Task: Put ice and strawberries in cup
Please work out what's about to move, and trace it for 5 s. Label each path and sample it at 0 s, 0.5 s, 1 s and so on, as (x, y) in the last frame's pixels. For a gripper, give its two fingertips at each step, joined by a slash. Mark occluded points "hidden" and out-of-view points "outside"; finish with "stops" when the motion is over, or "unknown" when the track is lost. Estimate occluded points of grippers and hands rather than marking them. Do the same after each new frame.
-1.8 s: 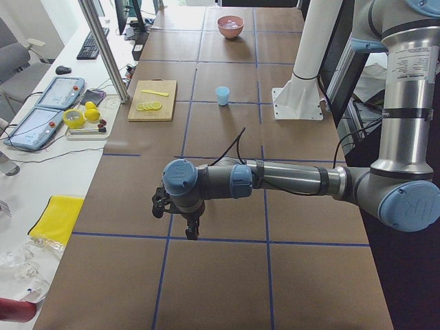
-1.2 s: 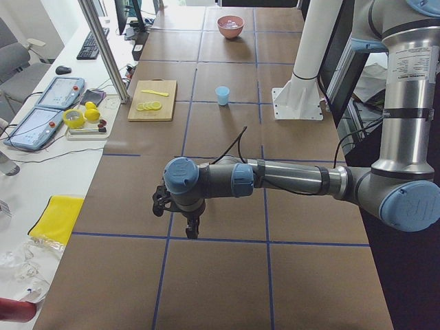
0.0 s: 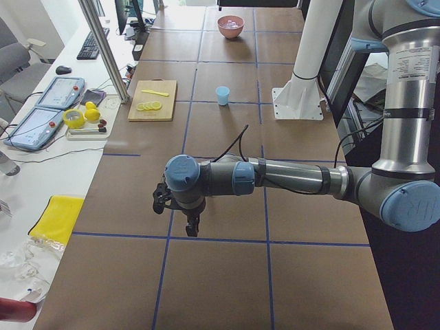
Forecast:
robot's right gripper: (221, 11)/(220, 5) (225, 16)/(223, 11) (226, 22)/(223, 17) (227, 24)/(223, 19) (228, 25)/(225, 21) (229, 26)/(226, 22) stops

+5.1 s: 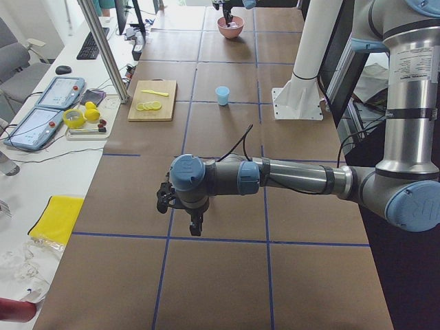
robot's right gripper: (229, 26)/(228, 25) (228, 22)/(226, 21) (222, 12)/(221, 11) (211, 18)/(210, 16) (216, 41)/(215, 40) (219, 73)/(219, 71) (222, 88)/(222, 86) (222, 90)/(222, 87) (222, 90)/(222, 87) (222, 90)/(221, 82) (218, 65)/(219, 56)

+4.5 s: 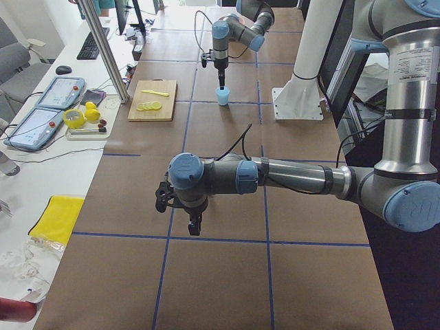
robot's left gripper: (198, 229)/(201, 204) (198, 229)/(201, 203) (196, 226)/(200, 201) (197, 219)/(200, 194) (198, 215)/(201, 190) (199, 214)/(202, 189) stops
robot's right gripper: (221, 89)/(221, 80) (218, 63)/(218, 54) (217, 40)/(218, 30) (220, 21)/(218, 13) (226, 12)/(223, 6) (229, 15)/(227, 10) (231, 18)/(231, 13) (234, 23)/(233, 17) (235, 25)/(234, 20) stops

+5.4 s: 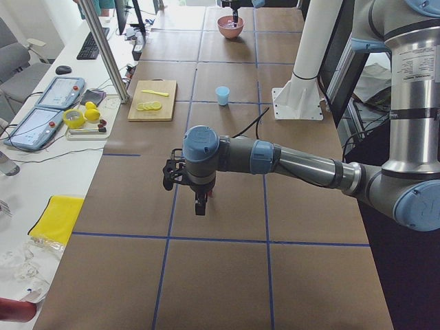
robot's right gripper: (235, 26)/(235, 22) (235, 26)/(235, 22) (235, 25)/(235, 23) (236, 24)/(235, 22) (236, 19)/(236, 18) (222, 17)/(222, 15) (210, 24)/(210, 22) (214, 53)/(214, 51) (219, 80)/(219, 77) (222, 89)/(222, 85) (223, 90)/(223, 86)

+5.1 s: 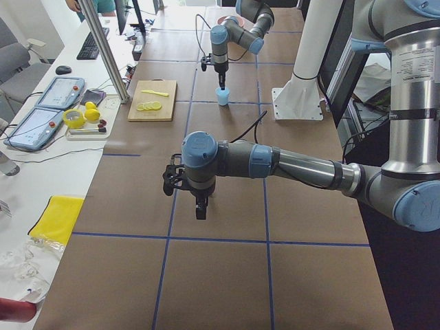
robot's right gripper: (223, 90)/(223, 86) (224, 91)/(224, 81) (222, 74)/(223, 65) (221, 58)/(222, 49) (227, 45)/(225, 37) (230, 29)/(227, 22) (231, 19)/(228, 13) (231, 19)/(229, 13) (232, 21)/(229, 16) stops

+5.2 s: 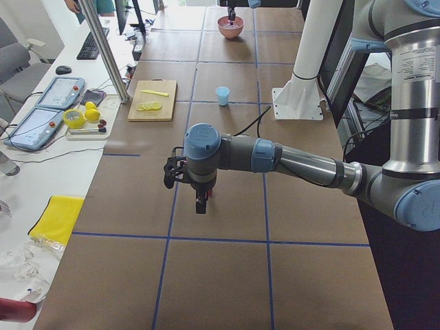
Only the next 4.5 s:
robot's right gripper: (232, 24)/(230, 19) (230, 23)/(230, 21) (229, 20)/(228, 18) (226, 12)/(225, 10) (219, 28)/(218, 26) (221, 54)/(221, 51) (225, 75)/(225, 72) (223, 85)/(223, 83) (222, 89)/(222, 86) (223, 91)/(223, 83)

